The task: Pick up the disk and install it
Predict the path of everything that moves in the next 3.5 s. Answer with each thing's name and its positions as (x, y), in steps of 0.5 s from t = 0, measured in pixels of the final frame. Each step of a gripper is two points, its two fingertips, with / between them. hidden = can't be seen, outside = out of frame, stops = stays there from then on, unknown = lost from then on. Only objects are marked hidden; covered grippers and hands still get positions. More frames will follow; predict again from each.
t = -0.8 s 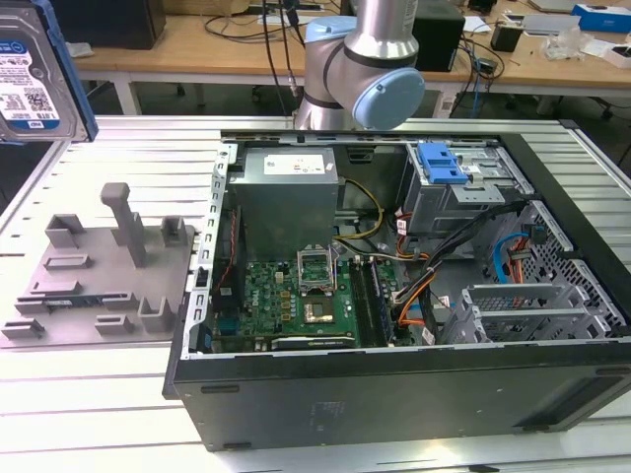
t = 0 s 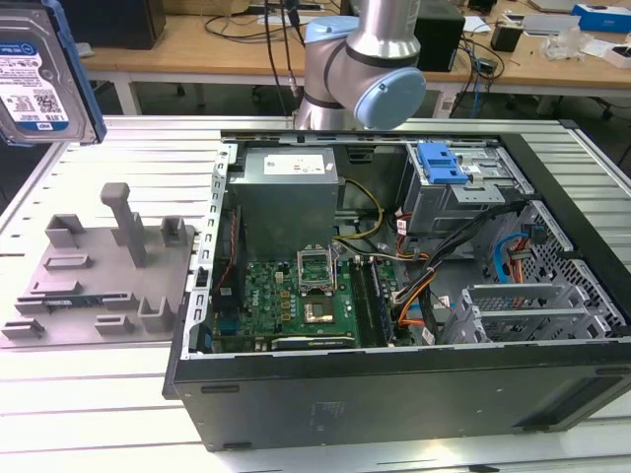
hard disk in blue caddy: (23, 70) (37, 74) (52, 78) (67, 82) (82, 86) (97, 92) (113, 99) (127, 104)
gripper: outside (3, 37)/outside (19, 39)/(8, 50) (37, 44)/(26, 55) (48, 48)/(37, 59) (63, 53)/(53, 65) (76, 57)/(66, 70) (96, 63)/(87, 76)

